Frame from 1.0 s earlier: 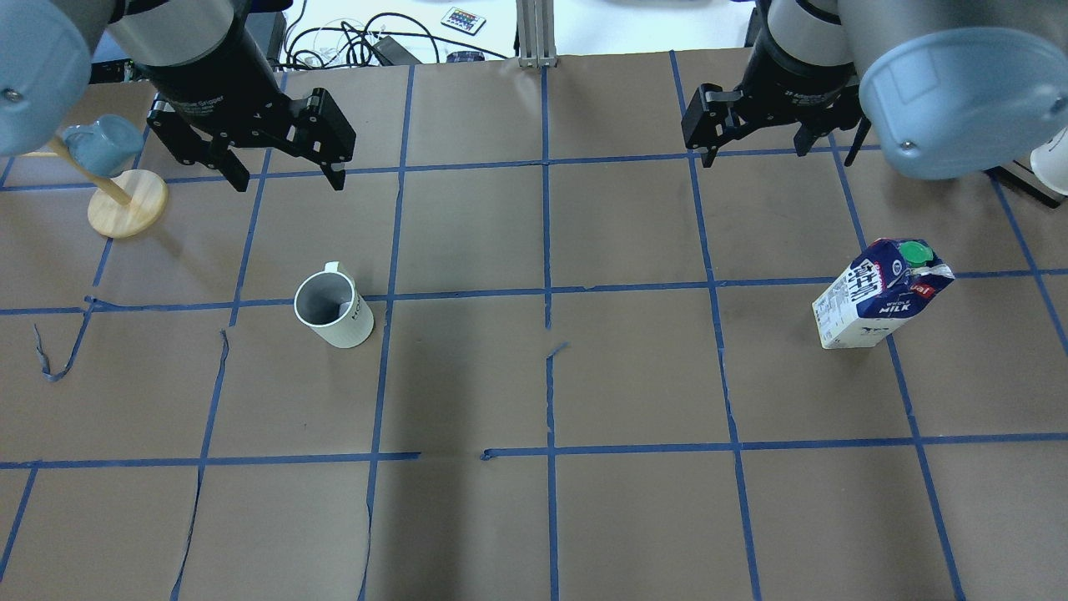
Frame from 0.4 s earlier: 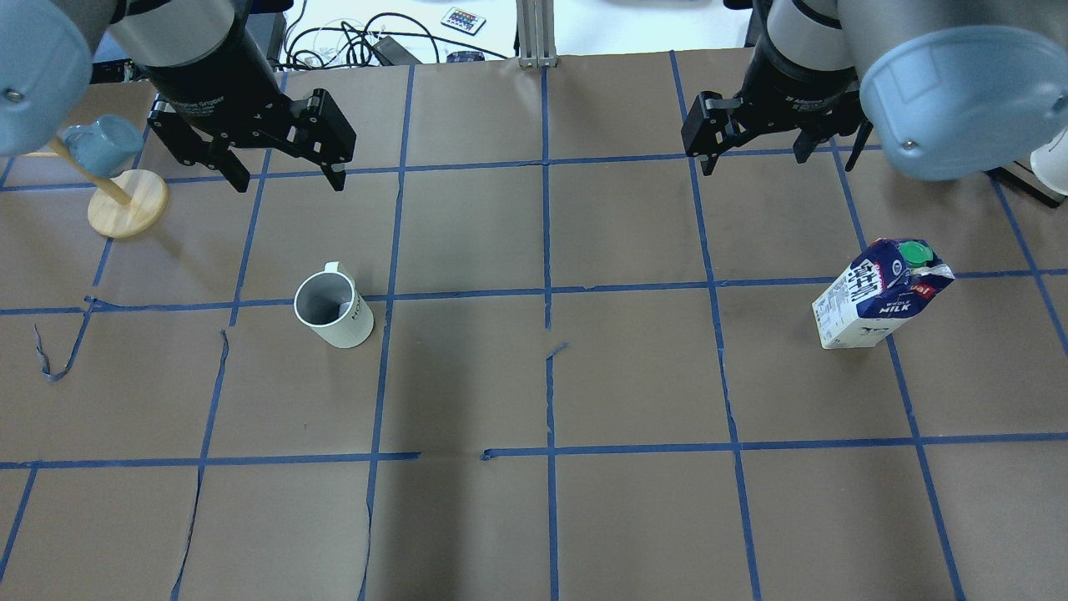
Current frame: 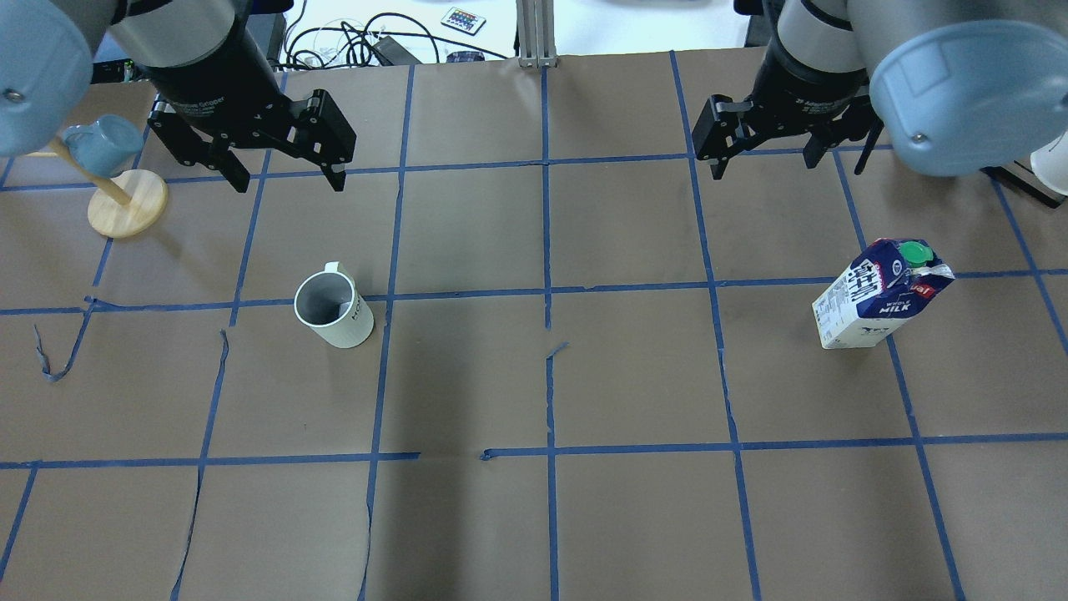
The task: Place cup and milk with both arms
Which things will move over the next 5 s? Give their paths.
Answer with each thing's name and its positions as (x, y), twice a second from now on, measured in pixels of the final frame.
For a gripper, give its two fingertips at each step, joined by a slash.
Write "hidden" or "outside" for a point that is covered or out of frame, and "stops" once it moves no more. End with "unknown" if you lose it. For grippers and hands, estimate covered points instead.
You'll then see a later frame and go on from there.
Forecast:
white mug: (334, 307) (334, 307) (334, 307) (334, 307) (334, 307) (334, 307) (334, 307) (334, 307) (335, 306) (341, 282) (383, 236)
blue and white milk carton: (879, 296) (879, 296) (879, 296) (879, 296) (879, 296) (883, 296) (886, 297) (880, 270) (842, 236) (802, 216) (788, 216)
robot's left gripper: (251, 187)/(338, 184) (251, 186)/(339, 184) (255, 191)/(342, 188) (256, 193)/(343, 190) (263, 212)/(348, 210) (298, 274)/(373, 272) (332, 304)/(393, 306) (341, 310)/(385, 313) (361, 310)/(364, 310) (360, 287)/(363, 287) (389, 222)/(392, 221)
robot's right gripper: (719, 171)/(804, 161) (779, 164)/(863, 154) (840, 171)/(919, 158) (866, 194)/(940, 180) (878, 237)/(949, 229) (874, 262)/(940, 257) (887, 272)/(920, 270) (897, 250)/(924, 248) (849, 207)/(876, 202) (802, 186)/(829, 179) (792, 186)/(818, 179)

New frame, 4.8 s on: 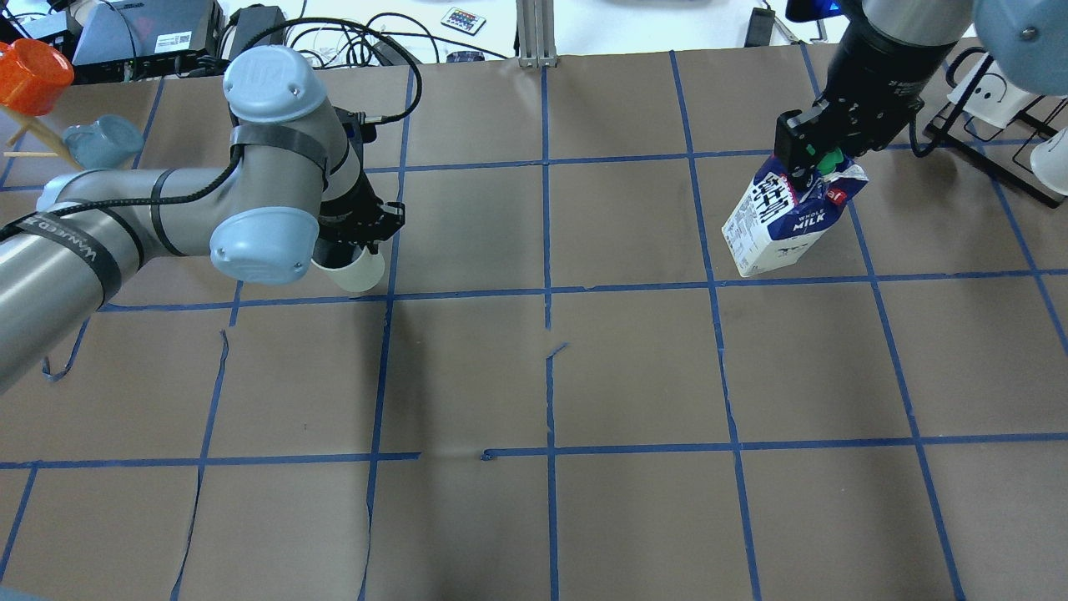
white mug: (347, 255) (433, 208) (515, 164) (549, 172) stops
blue and white milk carton: (789, 215) (785, 218) (780, 219) (768, 206) (754, 174) (690, 150) (643, 153) (607, 162) stops
robot's left gripper: (371, 248)/(374, 248) (440, 181)/(443, 180) (534, 146)/(536, 145) (563, 155)/(570, 151) (517, 138)/(570, 120) (388, 124)/(457, 123) (318, 186)/(397, 192) (284, 216)/(364, 220) (270, 205)/(351, 208) stops
robot's right gripper: (793, 186)/(820, 179) (791, 185)/(818, 180) (782, 189)/(809, 187) (770, 171)/(797, 171) (757, 140)/(783, 141) (694, 109)/(718, 111) (610, 128)/(632, 130) (600, 135)/(621, 135) (597, 133)/(624, 133) (592, 90)/(659, 91) (643, 87)/(729, 80)

